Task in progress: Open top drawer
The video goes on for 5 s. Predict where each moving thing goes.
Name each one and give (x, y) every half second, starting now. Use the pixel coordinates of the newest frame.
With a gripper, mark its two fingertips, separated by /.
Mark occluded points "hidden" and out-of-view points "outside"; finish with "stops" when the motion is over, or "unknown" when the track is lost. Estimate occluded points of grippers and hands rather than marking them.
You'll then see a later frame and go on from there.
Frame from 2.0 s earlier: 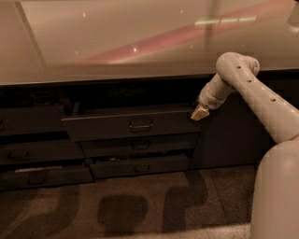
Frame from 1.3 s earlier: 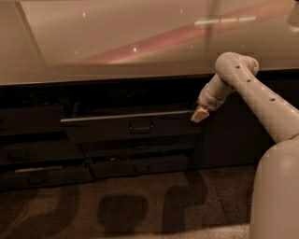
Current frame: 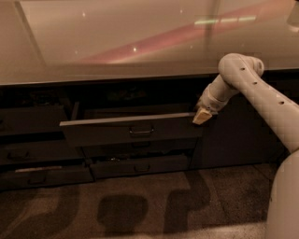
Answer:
robot gripper: (194, 123)/(195, 112) (194, 124)/(196, 112) (195, 125)/(196, 113) (196, 125)/(196, 113) (196, 125)/(197, 114) (197, 126)/(197, 114) (197, 127)/(197, 115) (200, 122)/(200, 117) (208, 137)/(207, 133) (216, 160)/(215, 155) (212, 159)/(211, 155)

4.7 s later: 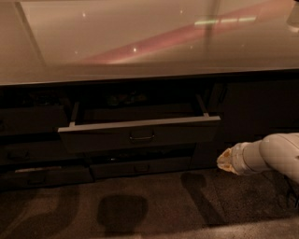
robot gripper: (218, 166)/(217, 162) (209, 156)/(208, 152) (208, 142)/(207, 138) (210, 127)/(209, 124) (207, 117)/(207, 114) (206, 111)/(205, 108) (207, 112)/(206, 108) (193, 115)/(192, 112) stops

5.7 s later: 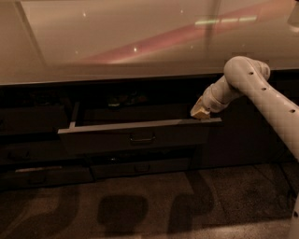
grey drawer with metal handle: (139, 122) (140, 125) (141, 134) (142, 149) (143, 156) (143, 159) stops
green snack bag: (128, 99) (128, 101) (127, 108) (128, 124) (128, 132) (128, 134) stops
robot gripper: (192, 117)/(191, 113) (192, 122)/(193, 111) (196, 135)/(201, 103) (201, 153)/(204, 112) (205, 164)/(208, 119) (206, 166)/(211, 121) (204, 160)/(209, 115) (203, 152)/(211, 100) (202, 158)/(209, 105) (202, 187)/(202, 132) (202, 196)/(199, 144)

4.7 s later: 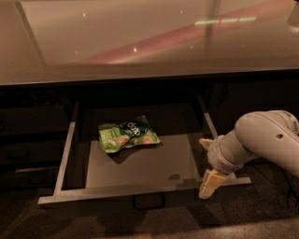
grey drawer with metal handle: (143, 159) (143, 159) (143, 157) (142, 152) (142, 147) (142, 148) (142, 149) (143, 150) (143, 151) stops
green snack bag: (128, 134) (128, 134) (128, 133) (128, 127) (128, 121) (128, 122) (128, 123) (128, 124) (128, 126) stops
robot gripper: (202, 197)/(200, 141) (201, 195)/(199, 146) (199, 190)/(196, 158) (198, 179)/(196, 156) (196, 168)/(195, 154) (196, 170)/(195, 156) (197, 173)/(195, 158) (197, 175)/(196, 160) (197, 177)/(196, 162) (198, 180)/(197, 164) (198, 172)/(196, 165)

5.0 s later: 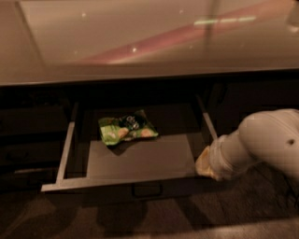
robot gripper: (198, 172)/(196, 165) (204, 140)/(203, 135) (207, 127)/(206, 122) (207, 132)/(206, 127) (206, 137)/(206, 134) (202, 140)/(201, 136) (203, 145)/(202, 142) (203, 150)/(202, 147) (199, 158)/(198, 154) (198, 160)/(197, 156) (200, 165)/(198, 161)

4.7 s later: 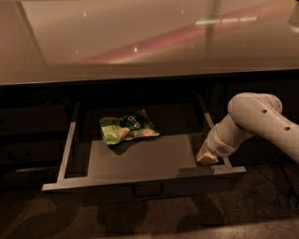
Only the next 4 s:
grey drawer with metal handle: (143, 154) (143, 155) (144, 160) (144, 168) (145, 176) stops
green snack bag: (128, 128) (128, 130) (128, 136) (129, 146) (129, 159) stops
robot gripper: (198, 162)/(197, 158) (201, 167)/(199, 162) (199, 180)/(201, 160) (199, 197)/(202, 158) (202, 216)/(205, 163) (203, 218)/(205, 167) (204, 221)/(206, 170) (205, 221)/(203, 161) (210, 224)/(206, 157)

